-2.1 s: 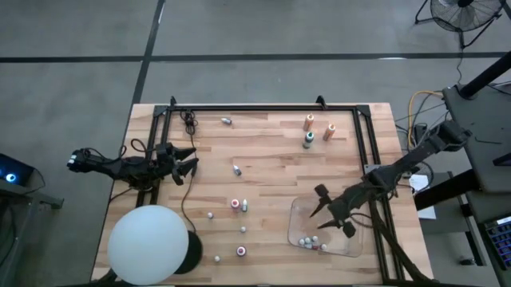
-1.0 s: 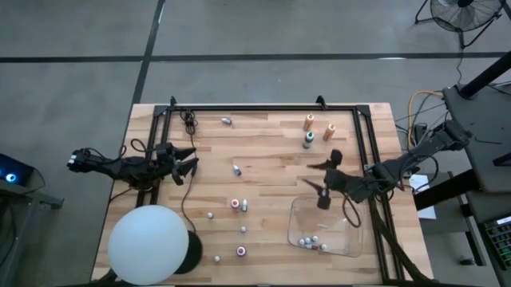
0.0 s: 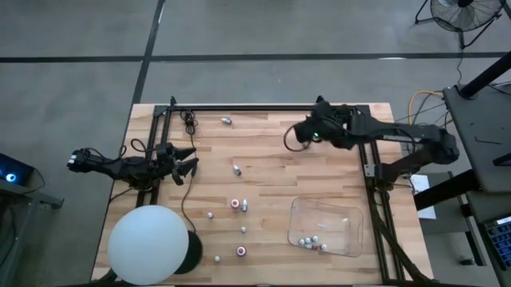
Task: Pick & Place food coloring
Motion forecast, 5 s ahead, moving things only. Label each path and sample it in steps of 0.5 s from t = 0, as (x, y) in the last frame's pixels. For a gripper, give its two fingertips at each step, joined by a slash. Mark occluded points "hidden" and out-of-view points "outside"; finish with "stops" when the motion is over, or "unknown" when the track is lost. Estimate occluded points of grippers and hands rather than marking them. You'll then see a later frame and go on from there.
green food coloring bottle: (308, 140) (308, 140) (308, 140) (308, 140) (308, 140) hidden hidden hidden hidden (338, 215) (340, 219)
right gripper: (313, 123)/(307, 136) (312, 124)/(307, 138) (311, 129)/(307, 141) (310, 133)/(307, 144) (309, 135)/(307, 143) (311, 133)/(308, 141) (313, 131)/(310, 138) (321, 159)/(320, 166) (329, 187)/(330, 194) (336, 210)/(338, 218) (337, 214)/(340, 222)

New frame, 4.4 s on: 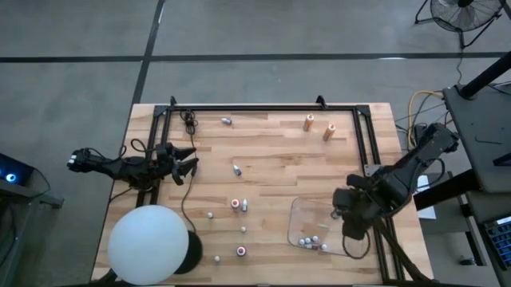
green food coloring bottle: (338, 214) (339, 218) (341, 222) stops
right gripper: (335, 209)/(338, 217) (337, 213)/(340, 221) (339, 217)/(342, 225) (340, 216)/(343, 226) (340, 213)/(343, 225) (340, 199)/(341, 214) (334, 147)/(329, 161) (321, 106)/(314, 118) (315, 103)/(309, 114) (313, 107)/(307, 118) (312, 114)/(307, 125)

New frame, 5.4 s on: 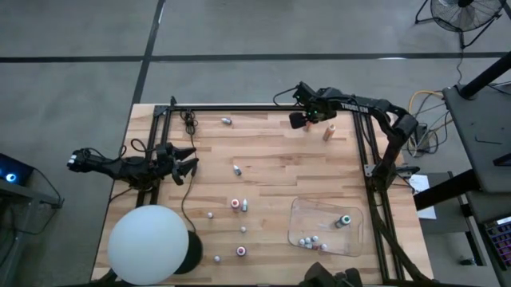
orange food coloring bottle: (308, 123) (309, 122) hidden hidden hidden hidden hidden hidden hidden hidden (340, 246)
right gripper: (311, 116)/(307, 124) (311, 117)/(307, 124) (315, 115)/(311, 121) (322, 154)/(321, 161) (328, 193)/(331, 200) (337, 224)/(341, 231) (341, 237)/(344, 244) (340, 240)/(343, 248) (339, 241)/(344, 249) (339, 240)/(345, 250) (339, 235)/(346, 248)

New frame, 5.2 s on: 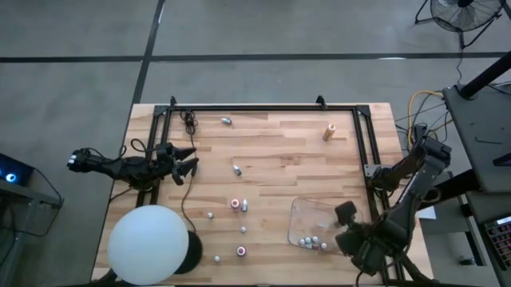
right gripper: (339, 230)/(346, 243) (333, 195)/(335, 210) (327, 141)/(322, 155) (328, 115)/(322, 128) (330, 114)/(325, 126) (331, 121)/(326, 133) (331, 123)/(326, 134) (331, 125)/(327, 134) (330, 126)/(327, 133) (327, 137)/(323, 143) (323, 166)/(321, 173)

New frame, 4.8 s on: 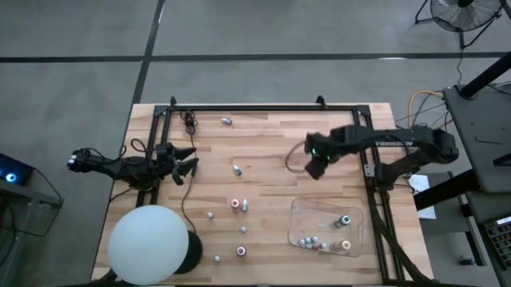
right gripper: (323, 153)/(319, 160) (325, 185)/(325, 192) (327, 211)/(331, 219) (331, 225)/(335, 232) (335, 230)/(339, 237) (338, 232)/(343, 238) (340, 232)/(344, 238) (340, 232)/(345, 239) (339, 229)/(346, 240) stops

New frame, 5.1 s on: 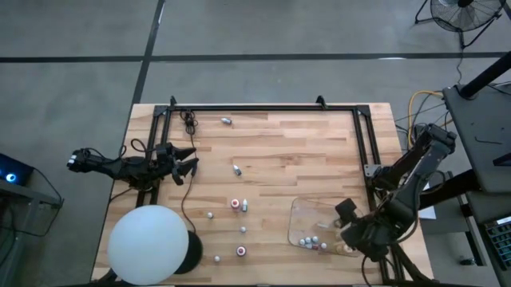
right gripper: (338, 225)/(346, 238) (332, 212)/(337, 232) (323, 194)/(322, 217) (288, 198)/(287, 223) (251, 210)/(251, 232) (242, 225)/(246, 245) (239, 234)/(244, 251) (239, 238)/(245, 253) (240, 243)/(245, 255) (241, 245)/(245, 254) (243, 238)/(247, 247)

